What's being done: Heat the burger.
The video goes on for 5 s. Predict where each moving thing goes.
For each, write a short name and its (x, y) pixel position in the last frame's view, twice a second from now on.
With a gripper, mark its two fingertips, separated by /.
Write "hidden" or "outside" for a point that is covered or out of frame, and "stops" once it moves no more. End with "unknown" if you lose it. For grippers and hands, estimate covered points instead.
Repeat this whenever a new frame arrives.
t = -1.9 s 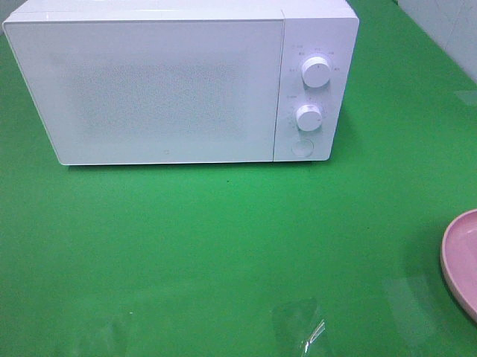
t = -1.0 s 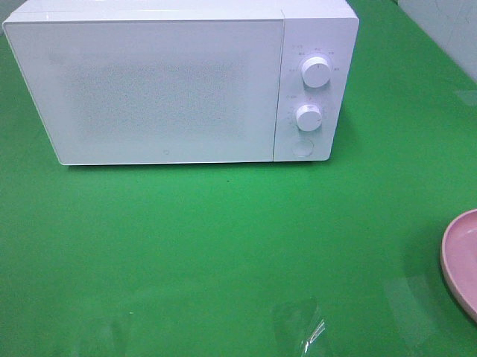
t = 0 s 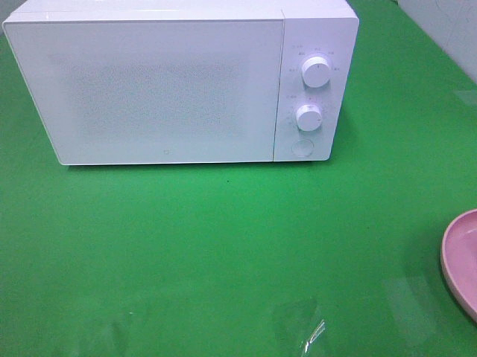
black robot gripper: outside outside (443, 77)/(449, 65) (391, 116)/(397, 106) (344, 136)/(350, 129) (314, 146)/(319, 140) (304, 146)/(310, 141) (306, 143)/(313, 139) (319, 152)/(319, 153) (326, 158)/(322, 162) (320, 155)/(317, 160)

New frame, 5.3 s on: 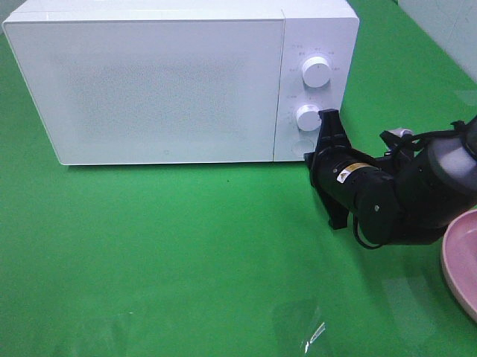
white microwave door: (148, 92) (148, 92) (148, 92) (145, 97) (133, 123) (111, 148) (87, 163) (83, 165) stops
black robot gripper: (309, 154)/(307, 158) (303, 146)/(300, 151) (305, 144)/(303, 149) (304, 142)/(301, 147) (301, 142)/(299, 147) (300, 141)/(297, 147) (301, 141)/(299, 147) (299, 143)/(297, 149) (291, 149)/(288, 154) (303, 165)/(305, 164) (315, 181)/(322, 174)

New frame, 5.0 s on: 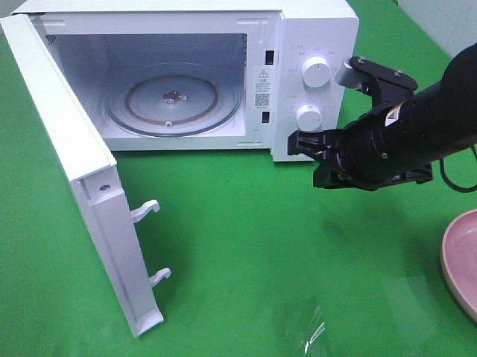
black robot gripper: (315, 181)/(322, 174) (368, 190)/(421, 181) (419, 232)/(470, 223) (424, 254)/(473, 241) (430, 276)/(476, 258) (428, 292)/(473, 270) (426, 301)/(467, 276) (426, 303)/(462, 278) (440, 299)/(462, 282) (456, 297)/(467, 286) (470, 288)/(474, 278)

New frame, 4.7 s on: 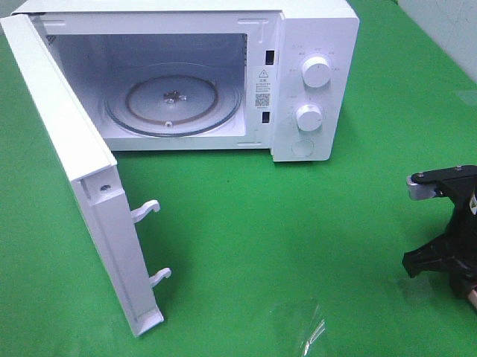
pink plate: (476, 263) hidden hidden hidden hidden hidden (476, 228) (472, 220) (428, 202) (353, 195) (306, 200)
burger: hidden hidden hidden hidden hidden hidden (476, 190) (473, 181) (424, 158) (335, 151) (277, 161)
black robot gripper: (461, 297)/(470, 287) (476, 281)/(476, 272) (476, 282)/(476, 273) (476, 281)/(476, 273) (475, 279)/(476, 270) (468, 279)/(472, 269) (468, 283)/(473, 273) (468, 280)/(472, 270) (436, 264)/(438, 253) (380, 253)/(381, 243) (346, 264)/(343, 255)

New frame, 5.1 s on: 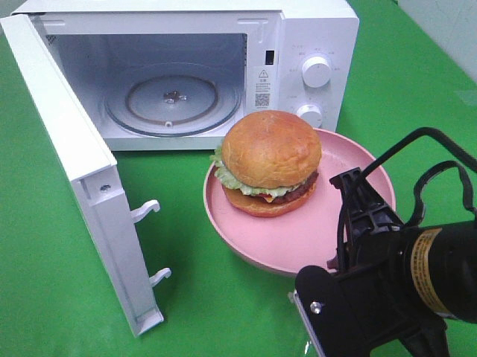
pink plate: (299, 201) (287, 184) (283, 183) (279, 182) (268, 172) (236, 158) (205, 144) (189, 132) (176, 125) (170, 113) (164, 103)
burger: (268, 164) (253, 154) (251, 155) (248, 154) (238, 144) (209, 131) (182, 117) (169, 106) (157, 99) (154, 84) (150, 71)
black robot gripper: (341, 268)/(337, 259) (338, 245)/(332, 237) (340, 241)/(334, 233) (338, 238)/(332, 231) (327, 226)/(321, 219) (293, 207)/(287, 199) (255, 185)/(250, 178) (231, 168)/(226, 160) (214, 158)/(210, 150) (204, 141)/(200, 134) (194, 127)/(190, 120)

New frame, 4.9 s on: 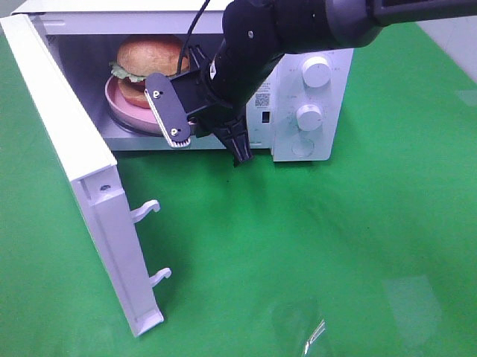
pink plate: (165, 104) (159, 99) (163, 104) (170, 105) (174, 99) stops
black robot gripper: (195, 128)/(192, 121) (187, 123)/(183, 116) (187, 127)/(183, 120) (191, 129)/(187, 121) (194, 125)/(189, 115) (198, 131)/(194, 102) (205, 150)/(200, 108) (210, 163)/(206, 117) (232, 175)/(232, 122) (268, 190)/(285, 137) (343, 223)/(383, 176)

